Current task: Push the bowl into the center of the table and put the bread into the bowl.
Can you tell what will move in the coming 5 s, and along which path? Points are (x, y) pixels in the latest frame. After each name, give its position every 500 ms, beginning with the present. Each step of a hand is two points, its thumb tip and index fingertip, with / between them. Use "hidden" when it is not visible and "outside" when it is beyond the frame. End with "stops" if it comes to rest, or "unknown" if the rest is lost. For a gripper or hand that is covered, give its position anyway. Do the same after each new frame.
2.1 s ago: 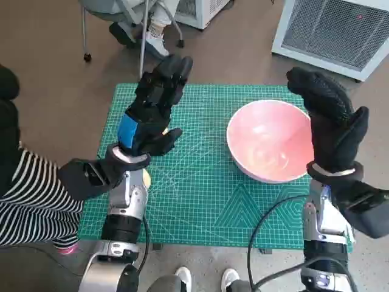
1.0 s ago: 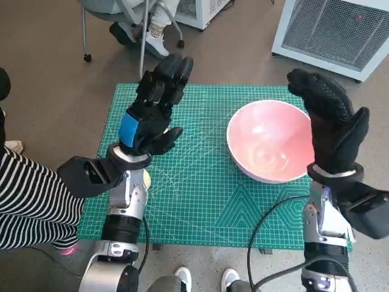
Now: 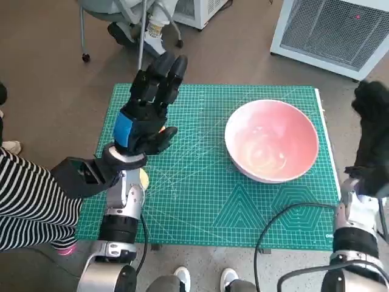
pink bowl: (273, 141) (267, 142) (260, 143) (232, 148) (220, 152) stops
left robot hand: (175, 130)/(184, 58) (171, 130)/(179, 61) (168, 131)/(174, 64) (165, 133)/(171, 64) (162, 133)/(167, 66) (163, 134)/(168, 67) (163, 133)/(166, 64) (148, 124)/(145, 62) (138, 127)/(143, 74) (139, 136)/(149, 93) (140, 142)/(151, 109)
right robot hand: (388, 119)/(361, 84) (363, 116)/(335, 97) (336, 114)/(309, 110) (306, 108)/(277, 104) (299, 99)/(267, 96) (318, 86)/(278, 76) (345, 94)/(281, 65) (347, 122)/(268, 78) (344, 141)/(263, 87) (342, 151)/(260, 92) (342, 155)/(260, 94)

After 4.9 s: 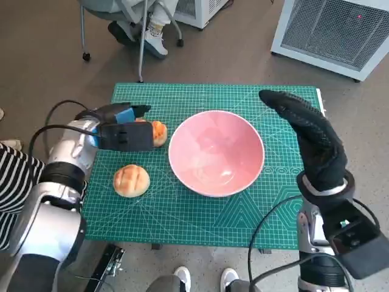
oblong bread loaf: (146, 133) (147, 134) (149, 136) (148, 127) (167, 102) (192, 75) (212, 116) (213, 141) (218, 157) stops
left robot hand: (140, 141)/(150, 108) (143, 145)/(154, 115) (145, 149)/(158, 122) (145, 140)/(157, 112) (161, 118)/(180, 86) (181, 93)/(210, 56) (200, 127)/(231, 102) (196, 150)/(235, 122) (182, 153)/(227, 106) (137, 159)/(178, 104) (108, 184)/(148, 133)
right robot hand: (342, 155)/(260, 94) (343, 158)/(261, 96) (344, 161)/(262, 99) (345, 163)/(263, 101) (346, 163)/(264, 102) (346, 163)/(264, 102) (347, 164)/(265, 105) (351, 162)/(269, 105) (352, 160)/(270, 106) (353, 161)/(272, 107) (353, 162)/(273, 109)

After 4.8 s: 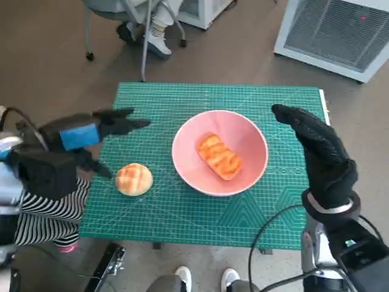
round bread bun: (132, 181) (132, 181) (133, 181) (135, 179) (138, 172) (146, 162) (167, 144) (186, 133) (197, 150) (207, 166) (209, 172)
left robot hand: (111, 176)/(150, 123) (103, 197)/(145, 147) (117, 201)/(152, 159) (128, 198)/(158, 164) (133, 187)/(158, 162) (141, 176)/(165, 155) (161, 159)/(187, 136) (178, 148)/(208, 123) (186, 164)/(224, 137) (188, 170)/(232, 132) (196, 157)/(232, 103)
right robot hand: (353, 162)/(273, 108) (353, 161)/(273, 109) (352, 159)/(272, 108) (353, 159)/(272, 107) (355, 159)/(274, 108) (355, 159)/(273, 108) (353, 157)/(273, 108) (354, 155)/(274, 107) (360, 153)/(279, 106) (374, 148)/(292, 98) (383, 138)/(299, 87)

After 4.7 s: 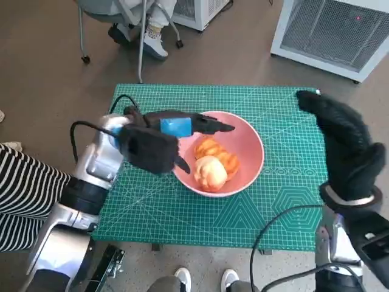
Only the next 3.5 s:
left robot hand: (189, 172)/(234, 128) (200, 147)/(230, 86) (211, 122)/(226, 44) (194, 128)/(215, 55) (185, 134)/(204, 59) (179, 131)/(193, 55) (175, 130)/(187, 53) (175, 130)/(189, 53)
right robot hand: (381, 145)/(298, 94) (385, 133)/(300, 82) (388, 121)/(302, 69) (388, 118)/(296, 71) (384, 119)/(291, 73) (376, 119)/(288, 73) (373, 118)/(288, 72) (374, 118)/(291, 72)

